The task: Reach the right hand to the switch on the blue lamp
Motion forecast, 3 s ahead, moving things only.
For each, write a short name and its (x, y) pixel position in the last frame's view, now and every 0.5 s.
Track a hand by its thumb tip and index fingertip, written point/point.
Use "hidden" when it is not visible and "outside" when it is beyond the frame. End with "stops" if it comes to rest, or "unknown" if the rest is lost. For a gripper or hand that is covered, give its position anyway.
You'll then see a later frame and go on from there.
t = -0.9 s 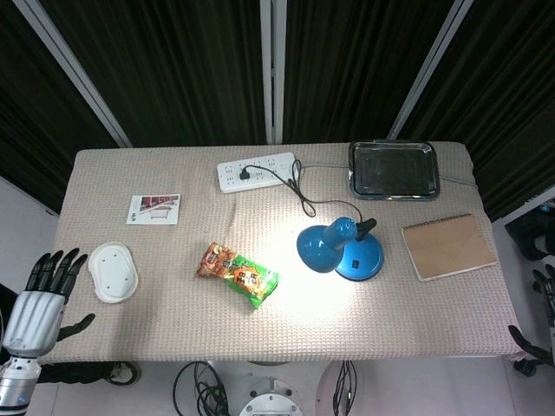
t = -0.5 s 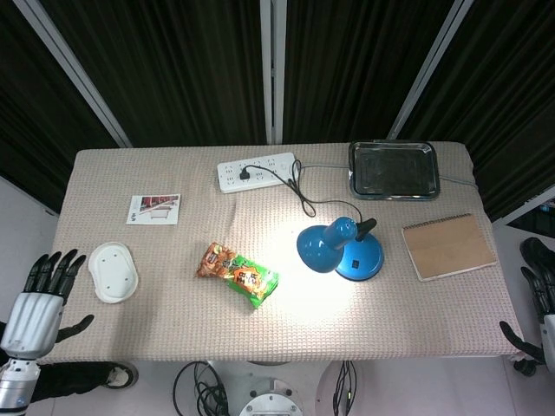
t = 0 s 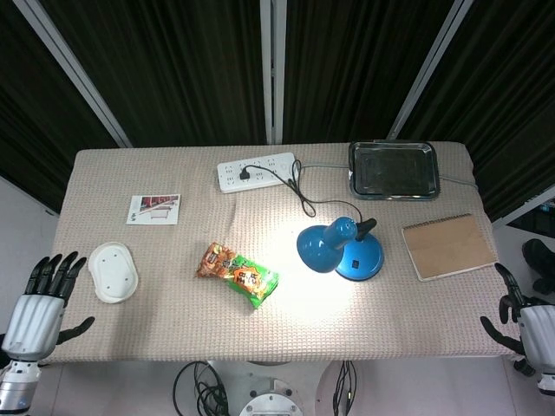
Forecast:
left robot hand: (94, 318)/(86, 258) (92, 321)/(85, 260) (91, 322)/(83, 262) (89, 322)/(79, 261) stops
right robot hand: (482, 318)/(496, 264) (429, 301)/(417, 262) (390, 290)/(368, 261) (377, 287)/(354, 263) (376, 288)/(353, 263) (377, 288)/(353, 263) (447, 286)/(430, 247)

